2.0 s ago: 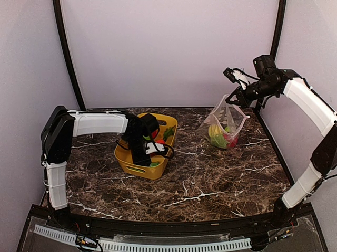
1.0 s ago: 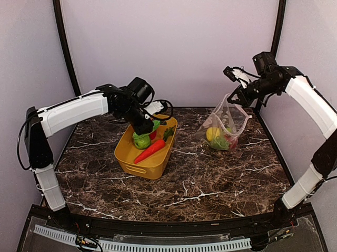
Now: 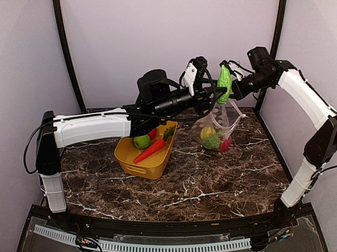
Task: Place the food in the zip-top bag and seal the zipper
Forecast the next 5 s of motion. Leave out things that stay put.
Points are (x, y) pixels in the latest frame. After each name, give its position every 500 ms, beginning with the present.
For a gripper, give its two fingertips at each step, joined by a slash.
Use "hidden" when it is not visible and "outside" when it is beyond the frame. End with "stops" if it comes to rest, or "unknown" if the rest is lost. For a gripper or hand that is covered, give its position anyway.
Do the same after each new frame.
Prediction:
clear zip-top bag: (216, 123) (217, 123) (220, 122) (219, 125) (219, 128) (219, 131) (220, 131) (224, 126) (239, 116) (241, 124) (232, 127)
green bumpy gourd: (224, 85) (224, 97) (216, 124) (216, 128) (216, 133) (216, 135) (216, 135) (219, 132) (236, 122) (240, 128) (229, 133)
red round fruit: (223, 144) (222, 144) (222, 143) (222, 145) (223, 146) (223, 148) (222, 148) (225, 143) (244, 131) (251, 136) (239, 144)
yellow lemon: (207, 134) (207, 134) (207, 134) (207, 135) (205, 136) (205, 137) (205, 137) (207, 133) (225, 124) (238, 125) (235, 127)
green grape bunch: (212, 142) (210, 141) (210, 140) (211, 143) (211, 147) (212, 149) (212, 150) (215, 145) (235, 132) (238, 138) (225, 140)
pale green round vegetable: (221, 135) (220, 135) (221, 135) hidden hidden hidden hidden hidden hidden hidden (250, 140)
robot's left gripper: (220, 83)/(225, 89) (223, 96)/(228, 102) (214, 95)/(227, 107) (204, 96)/(216, 97) (210, 117)/(217, 116) (211, 120)/(211, 120) (210, 121)/(211, 121) (203, 124)/(205, 124) (168, 113)/(178, 112) (149, 123)/(160, 125) (138, 135)/(151, 139)
robot's right gripper: (222, 95)/(222, 95) (222, 95)/(223, 95) (225, 95)/(225, 95) (224, 98)/(224, 98) (222, 102)/(222, 102) (224, 111)/(229, 108) (233, 115)/(237, 111) (234, 107)/(235, 107) (250, 93)/(251, 93) (247, 102)/(247, 101) (237, 116)/(237, 116)

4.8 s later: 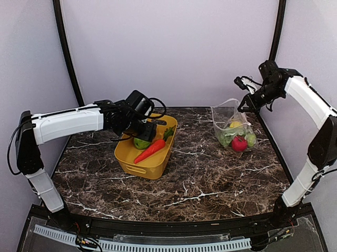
clear zip-top bag: (232, 127) (231, 128) (231, 130) (231, 131) (231, 132) (227, 130) (220, 130) (216, 131) stops
green bumpy gourd: (229, 133) (230, 133) (230, 134) (230, 134) (230, 134) (225, 136) (216, 137) (210, 138) (207, 140) stops
green apple: (142, 141) (142, 141) (142, 141) (141, 141) (140, 138) (162, 116) (192, 99) (202, 102) (205, 113) (205, 117) (203, 139)
red round fruit: (239, 144) (239, 145) (239, 145) (239, 146) (239, 146) (235, 146) (227, 148) (220, 150) (217, 152) stops
yellow lemon: (235, 127) (235, 127) (234, 128) (233, 128) (233, 129) (231, 129) (225, 131) (217, 134) (212, 135) stops
green grape bunch: (225, 139) (225, 141) (224, 143) (223, 144) (223, 144) (220, 143) (212, 143) (206, 144) (202, 145) (202, 146) (202, 148)
pale green round vegetable: (251, 140) (250, 140) (250, 140) (250, 141) (250, 141) (247, 142) (239, 145) (233, 148) (229, 150) stops
robot's left gripper: (141, 131)/(154, 135) (134, 138)/(146, 142) (134, 134)/(148, 140) (135, 136)/(150, 144) (137, 135)/(150, 141) (146, 110)/(161, 116) (188, 96)/(202, 104) (198, 95)/(211, 103) (199, 108)/(212, 116) (198, 111)/(212, 119) (196, 104)/(213, 114)
robot's right gripper: (239, 110)/(239, 110) (236, 115)/(237, 114) (235, 118)/(235, 118) (234, 121)/(234, 120) (234, 120)/(234, 120) (232, 119)/(233, 119) (217, 111)/(218, 111) stops

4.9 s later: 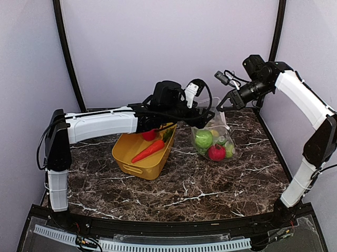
clear zip-top bag: (214, 132) (212, 131) (213, 131) (213, 115) (233, 125) (229, 128) (227, 130) stops
green bumpy gourd: (208, 142) (208, 142) (209, 142) (203, 125) (229, 135) (224, 138) (222, 139) stops
green apple: (203, 139) (203, 139) (204, 139) (217, 123) (245, 132) (241, 137) (240, 138) stops
red round fruit: (149, 132) (149, 132) (149, 132) (149, 132) (149, 132) (149, 132) (149, 132) (149, 132) (149, 132) (148, 133) (148, 122)
red round fruit: (216, 153) (216, 153) (217, 153) (211, 137) (240, 146) (234, 150) (232, 151) stops
yellow lemon: (212, 135) (212, 135) (213, 135) (211, 121) (232, 127) (228, 130) (226, 130) stops
green grape bunch: (202, 148) (202, 148) (203, 148) (200, 127) (226, 139) (221, 142) (219, 143) stops
pale green round vegetable: (229, 151) (229, 151) (229, 150) (220, 139) (252, 145) (247, 149) (245, 150) stops
robot's left gripper: (197, 105)/(214, 115) (179, 99)/(193, 100) (194, 118)/(195, 118) (197, 98)/(199, 98) (176, 110)/(189, 110) (138, 124)/(152, 124) (140, 129)/(154, 130) (144, 127)/(158, 129) (144, 129)/(156, 132) (143, 130)/(155, 132) (142, 117)/(153, 119)
robot's right gripper: (218, 109)/(218, 109) (218, 109)/(218, 109) (220, 109)/(220, 109) (238, 94)/(239, 94) (235, 99)/(236, 99) (236, 107)/(236, 106) (234, 109)/(234, 109) (233, 109)/(234, 109) (233, 110)/(233, 109) (233, 110)/(233, 109) (231, 108)/(231, 107)

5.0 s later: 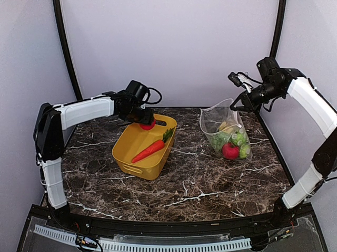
clear zip-top bag: (225, 130) (219, 130) (217, 131) (214, 132) (214, 134) (215, 135) stops
green bumpy gourd: (220, 139) (214, 139) (212, 139) (208, 140) (206, 142) hidden hidden hidden hidden hidden hidden
green apple: (239, 138) (232, 139) (231, 140) (226, 141) (224, 143) (226, 146) stops
red round fruit: (147, 122) (164, 108) (186, 100) (204, 113) (204, 123) (205, 143) (205, 144) (206, 146) stops
red round fruit: (230, 151) (224, 151) (222, 152) (216, 154) (215, 156) (216, 159) (216, 159) (217, 160) stops
yellow lemon: (225, 129) (220, 129) (218, 130) (213, 133) (211, 136) (213, 140) stops
green grape bunch: (217, 142) (211, 143) (209, 144) (203, 145) (201, 148) (203, 152) (203, 153) (204, 154) stops
pale green round vegetable: (244, 150) (238, 152) (236, 152) (230, 155) (229, 157) (231, 161) stops
robot's left gripper: (141, 119)/(153, 120) (158, 105)/(168, 107) (180, 96)/(188, 101) (199, 108)/(207, 115) (197, 115)/(207, 121) (198, 109)/(212, 118) (182, 89)/(197, 100) (151, 104)/(168, 117) (135, 122)/(148, 131) (150, 129)/(160, 138) (152, 137)/(160, 145)
robot's right gripper: (231, 108)/(231, 108) (225, 108)/(225, 107) (223, 108)/(223, 108) (222, 108)/(222, 108) (221, 107)/(222, 107) (221, 108)/(221, 108) (222, 109)/(222, 108) (224, 111)/(224, 110) (224, 112)/(225, 112) stops

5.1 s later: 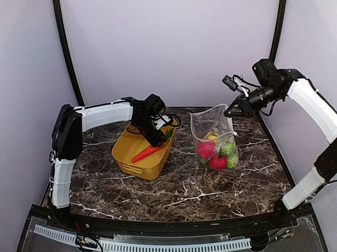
orange carrot with green leaves: (153, 147) (153, 147) (153, 145) (153, 134) (172, 99) (196, 86) (210, 81) (216, 105) (214, 137) stops
robot's left gripper: (153, 138)/(161, 145) (156, 138)/(163, 145) (157, 142)/(161, 146) (156, 130)/(161, 134) (171, 87)/(177, 91) (196, 73)/(201, 79) (210, 78)/(215, 84) (214, 98)/(221, 106) (206, 99)/(220, 114) (181, 83)/(195, 89) (186, 120)/(193, 121)

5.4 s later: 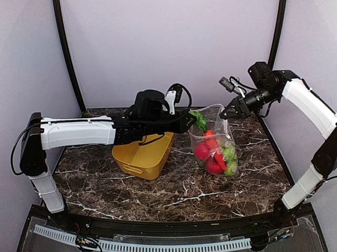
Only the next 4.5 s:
clear zip-top bag: (213, 141) (213, 141) (213, 141) (210, 135) (205, 126) (205, 123) (205, 122) (204, 122) (210, 117) (216, 130)
green apple: (227, 153) (227, 153) (227, 153) (219, 149) (209, 142) (209, 139) (209, 139) (209, 138) (219, 129) (228, 140)
red round fruit: (203, 151) (203, 151) (203, 151) (200, 145) (197, 136) (200, 133) (201, 132) (201, 132) (207, 126) (217, 142)
orange carrot with green leaves: (211, 140) (211, 141) (211, 141) (210, 136) (210, 128) (212, 127) (213, 127) (213, 126) (217, 116) (223, 127)
red round fruit: (214, 165) (214, 165) (214, 165) (208, 160) (200, 153) (203, 150) (204, 149) (204, 148) (218, 140) (233, 151)
yellow lemon: (217, 145) (217, 145) (217, 145) hidden hidden hidden hidden hidden (204, 140) (211, 162)
green grape bunch: (203, 160) (203, 160) (203, 160) (196, 152) (187, 140) (190, 139) (191, 139) (191, 138) (202, 137) (216, 157)
pale green round vegetable: (230, 167) (230, 167) (230, 167) (221, 163) (210, 156) (213, 153) (214, 152) (214, 152) (229, 141) (240, 150)
robot's left gripper: (190, 118)/(195, 119) (191, 122)/(200, 123) (184, 117)/(191, 117) (192, 128)/(193, 128) (185, 109)/(185, 109) (190, 104)/(190, 104) (190, 102)/(190, 102) (190, 101)/(190, 101) (184, 102)/(189, 99) (171, 76)/(183, 81)
robot's right gripper: (221, 117)/(221, 116) (221, 117)/(221, 116) (221, 117)/(221, 116) (221, 117)/(221, 117) (229, 104)/(229, 104) (230, 112)/(233, 108) (234, 121)/(236, 115) (228, 113)/(229, 112) (232, 106)/(232, 105) (238, 97)/(238, 96)

